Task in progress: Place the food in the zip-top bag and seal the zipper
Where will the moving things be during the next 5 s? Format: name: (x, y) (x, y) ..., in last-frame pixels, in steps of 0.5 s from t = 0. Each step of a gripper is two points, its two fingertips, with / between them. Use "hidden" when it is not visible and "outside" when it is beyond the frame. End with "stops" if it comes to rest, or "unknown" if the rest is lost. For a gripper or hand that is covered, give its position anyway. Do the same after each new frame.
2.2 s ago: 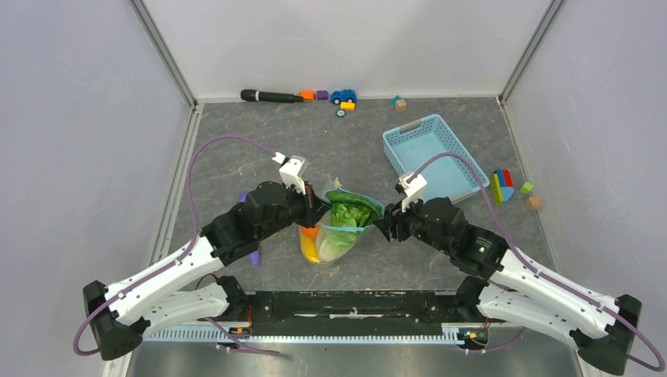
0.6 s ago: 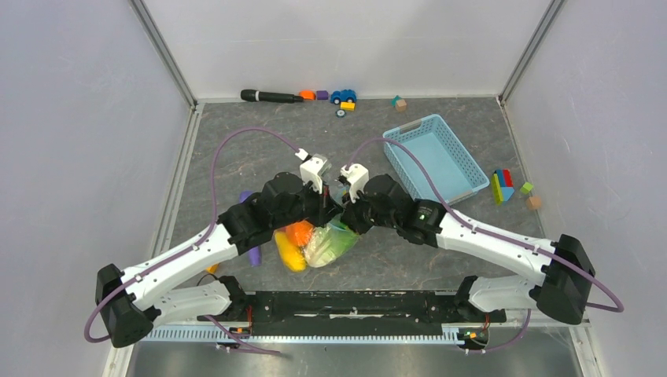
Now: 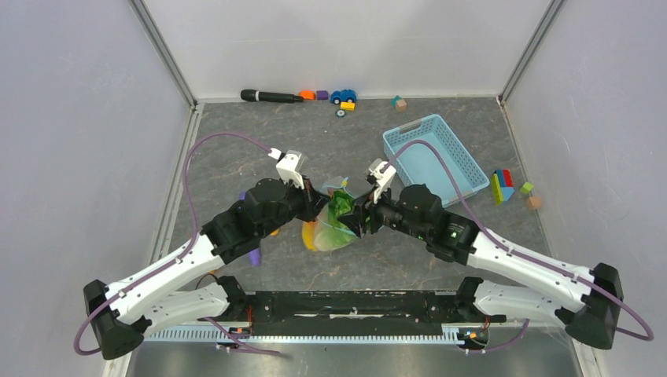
clear zip-top bag: (331, 217) (336, 216) (334, 216) (332, 217) (332, 215) (347, 212) (363, 216) (367, 211) stops
green toy lettuce: (337, 221) (339, 219) (339, 219) (336, 220) (335, 219) (350, 215) (369, 219) (373, 210) stops
toy orange: (315, 224) (313, 223) (309, 224) (306, 225) (307, 224) (332, 225) (351, 237) (354, 232) stops
yellow toy mango: (310, 236) (309, 235) (306, 237) (303, 237) (299, 236) hidden (371, 244) stops
green toy cucumber: (338, 201) (334, 201) (333, 201) (331, 201) (330, 200) (337, 200) (348, 210) (350, 211) (348, 213) stops
robot's left gripper: (329, 196)/(329, 196) (326, 194)/(326, 194) (326, 195)/(326, 195) (325, 196)/(325, 196) (323, 197)/(323, 197) (330, 201)/(330, 201) (353, 214)/(359, 214) (310, 202)/(336, 215) (294, 186)/(320, 198) (320, 180)/(331, 193) (333, 190)/(333, 190)
robot's right gripper: (338, 216)/(351, 202) (364, 209)/(389, 194) (373, 204)/(393, 198) (365, 206)/(367, 205) (358, 200)/(358, 200) (352, 185)/(352, 185) (356, 183)/(356, 183) (368, 172)/(368, 172) stops

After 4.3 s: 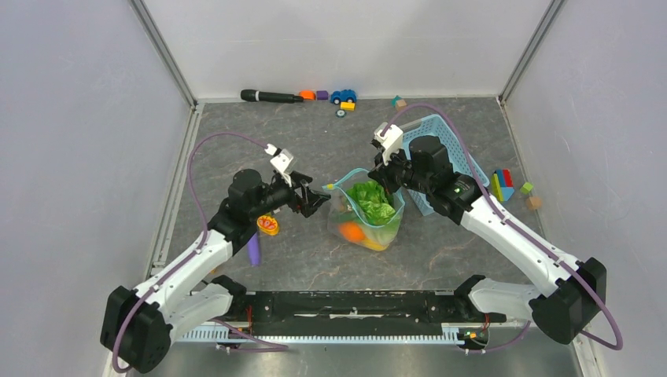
clear zip-top bag: (367, 210) (366, 210) (364, 210) (341, 203) (339, 208) (338, 213) (337, 217) (337, 217) (337, 218) (343, 214) (354, 209)
green toy lettuce: (375, 208) (374, 208) (372, 207) (351, 192) (346, 198) (346, 203) (346, 207) (348, 209) (350, 211) (359, 212) (372, 208)
toy orange: (351, 231) (350, 231) (348, 231) (340, 229) (344, 232) (344, 237) (344, 241) (342, 241) (341, 242) (340, 235) (346, 224)
yellow toy mango: (372, 243) (370, 242) (368, 241) (356, 230) (356, 228) (354, 230) (352, 232) (352, 234) (352, 235) (353, 232) (361, 228)
red toy fruit: (338, 221) (336, 222) (333, 224) (317, 238) (321, 247) (320, 253) (320, 259) (318, 256) (316, 253) (312, 237) (321, 219)
green toy cucumber: (347, 213) (345, 214) (343, 215) (331, 220) (331, 232) (332, 238) (332, 243) (331, 240) (330, 237) (329, 228) (337, 214)
robot's left gripper: (313, 179)/(329, 195) (329, 185)/(335, 196) (330, 188)/(330, 188) (317, 194)/(317, 194) (317, 205)/(317, 205) (319, 215)/(319, 215) (318, 217)/(318, 217) (316, 220)/(316, 220) (314, 216)/(314, 216) (313, 213)/(313, 213) (311, 210)/(311, 210)
robot's right gripper: (368, 174)/(368, 174) (368, 174)/(368, 174) (371, 169)/(371, 169) (361, 173)/(371, 156) (328, 211)/(322, 184) (315, 220)/(309, 207) (312, 215)/(310, 209) (310, 213)/(310, 213) (318, 203)/(318, 203) (334, 193)/(334, 193) (361, 178)/(361, 178)

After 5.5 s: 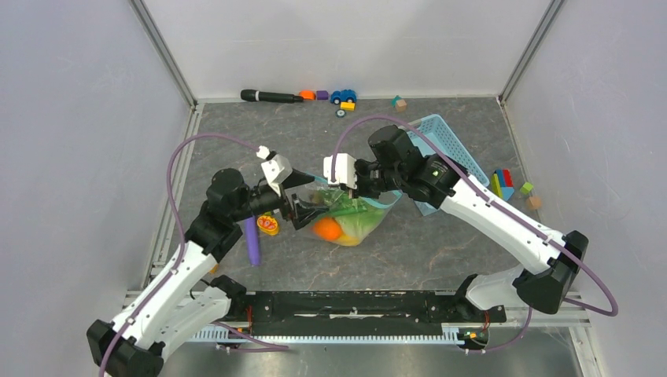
clear zip-top bag: (352, 211) (355, 213) (354, 217) (357, 218) (356, 220) (350, 217) (348, 214) (348, 210) (347, 209) (347, 208) (343, 198)
green toy lettuce: (363, 215) (370, 214) (369, 218) (373, 216) (370, 220) (364, 217) (362, 210) (360, 205) (359, 204) (358, 204) (351, 194)
toy orange: (327, 228) (344, 229) (345, 236) (349, 236) (342, 237) (339, 233) (340, 230) (340, 230) (339, 230) (339, 230) (329, 214)
yellow toy mango: (345, 238) (360, 231) (361, 237) (364, 235) (359, 240) (357, 233) (357, 230) (355, 229) (353, 229) (353, 230) (347, 224)
green toy cucumber: (337, 210) (342, 212) (344, 217) (348, 220) (349, 220) (338, 217) (334, 214) (334, 214) (332, 214) (331, 214) (316, 205)
robot's left gripper: (315, 179)/(328, 206) (329, 180)/(338, 211) (329, 191)/(339, 222) (336, 195)/(344, 218) (339, 210)/(339, 210) (331, 206)/(331, 206) (330, 201)/(330, 201) (326, 203)/(326, 203) (322, 204)/(322, 204) (324, 206)/(324, 206) (308, 174)/(322, 180)
robot's right gripper: (344, 186)/(344, 186) (345, 192)/(345, 192) (344, 195)/(344, 195) (349, 195)/(349, 195) (345, 199)/(345, 199) (347, 190)/(347, 190) (364, 177)/(364, 177) (406, 159)/(406, 159) (423, 154)/(423, 154) (406, 159)/(406, 159) (386, 182)/(386, 182)

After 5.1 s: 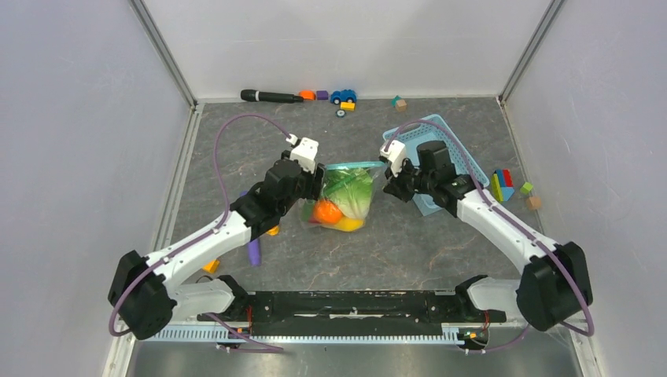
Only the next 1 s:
clear zip-top bag: (343, 196) (341, 183) (340, 172)
green toy lettuce: (350, 193) (350, 175) (350, 161)
toy orange: (327, 211) (332, 197) (335, 168)
yellow toy mango: (346, 223) (349, 210) (352, 185)
red toy fruit: (316, 217) (319, 212) (322, 192)
green toy cucumber: (314, 203) (312, 195) (316, 165)
robot's left gripper: (302, 170)/(322, 177) (293, 156)/(321, 160) (290, 159)/(318, 161)
robot's right gripper: (384, 189)/(384, 189) (373, 207)/(381, 202) (370, 196)/(388, 187)

